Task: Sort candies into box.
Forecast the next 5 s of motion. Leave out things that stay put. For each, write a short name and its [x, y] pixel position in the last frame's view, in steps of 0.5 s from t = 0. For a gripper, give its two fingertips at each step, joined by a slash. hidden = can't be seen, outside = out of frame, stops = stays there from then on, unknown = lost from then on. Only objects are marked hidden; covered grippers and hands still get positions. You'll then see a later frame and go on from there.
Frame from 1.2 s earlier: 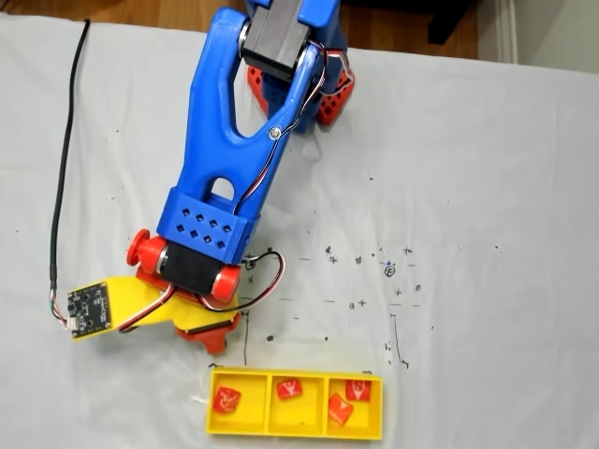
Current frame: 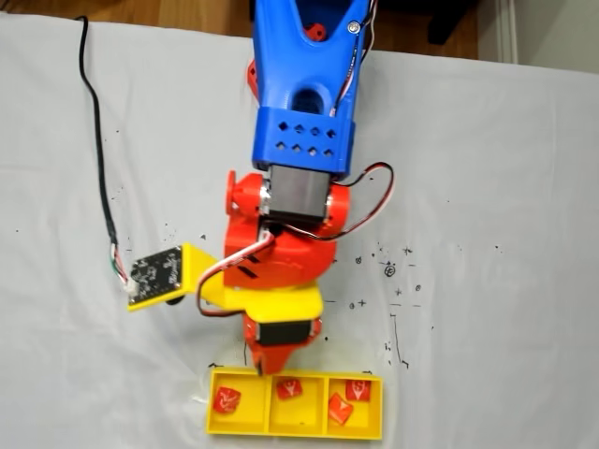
gripper: [272, 381]/[292, 381] [298, 426]/[317, 425] [308, 422]/[327, 420] [308, 420]/[383, 414] [295, 411]/[312, 410] [244, 331]/[244, 331] [232, 314]/[232, 314] [186, 294]/[186, 294] [157, 293]/[157, 293] [160, 293]/[214, 285] [163, 295]/[225, 285]

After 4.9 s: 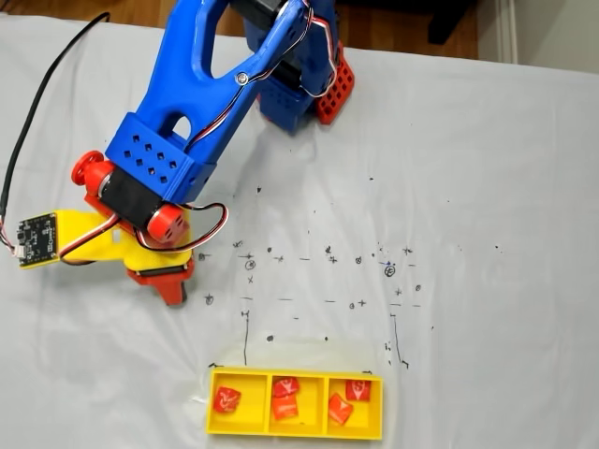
gripper: [162, 295]/[224, 285] [167, 301]/[228, 291] [168, 306]/[188, 302] [173, 312]/[191, 310] [194, 377]/[215, 378] [229, 407]/[249, 409] [230, 406]/[250, 407] [231, 406]/[253, 407] [240, 408]/[321, 409] [243, 397]/[254, 397] [262, 321]/[262, 321]

